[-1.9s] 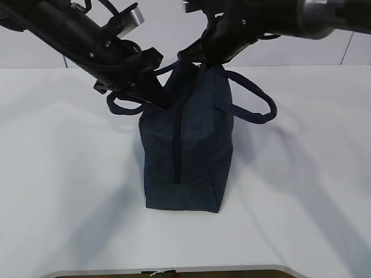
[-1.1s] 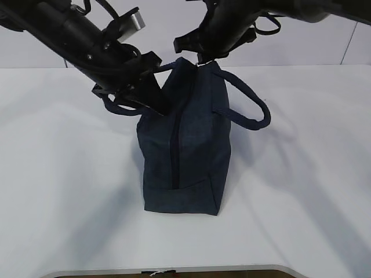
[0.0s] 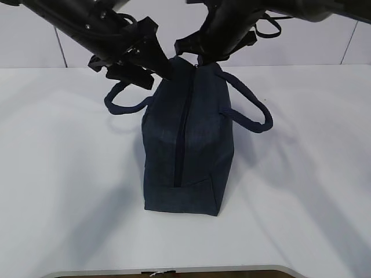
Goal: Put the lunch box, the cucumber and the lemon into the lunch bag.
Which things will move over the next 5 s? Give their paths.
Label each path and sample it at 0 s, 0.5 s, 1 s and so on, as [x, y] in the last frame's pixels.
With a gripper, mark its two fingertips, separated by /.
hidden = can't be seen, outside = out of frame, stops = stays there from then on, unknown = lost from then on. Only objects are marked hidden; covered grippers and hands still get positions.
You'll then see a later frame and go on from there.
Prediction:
navy lunch bag: [188, 138] [187, 138] [185, 138] [183, 138] [182, 138] [181, 139] [181, 140] [181, 142] [179, 145] stops
robot's left gripper: [155, 82]/[172, 75] [162, 81]/[179, 72] [171, 83]/[183, 76] [176, 81]/[177, 80] [174, 83]/[174, 83] [174, 84]/[174, 84] [173, 86]/[173, 86] [172, 88]/[173, 88] [172, 90]/[172, 90] stops
robot's right gripper: [205, 64]/[205, 64] [204, 64]/[204, 64] [204, 64]/[204, 64] [203, 62]/[203, 62] [201, 58]/[201, 58] [201, 57]/[201, 57] [201, 68]/[201, 68] [205, 75]/[206, 75] [209, 82]/[209, 82] [209, 83]/[210, 82] [205, 83]/[216, 81]

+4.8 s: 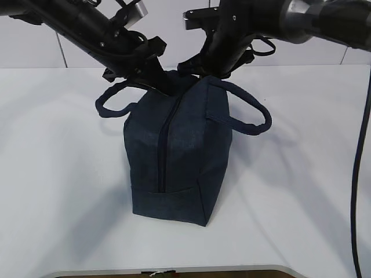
robot's left gripper: [170, 91]/[170, 91] [170, 92]/[170, 92] [170, 92]/[170, 92] [170, 93]/[170, 93] [158, 94]/[169, 88] [132, 80]/[146, 76] [98, 31]/[115, 26] [11, 25]/[30, 22] outside outside outside
robot's right gripper: [207, 83]/[212, 82] [202, 84]/[218, 81] [201, 62]/[218, 60] [212, 52]/[230, 48] [219, 21]/[238, 16] outside [284, 5]/[310, 1] [336, 29]/[363, 26] outside outside outside

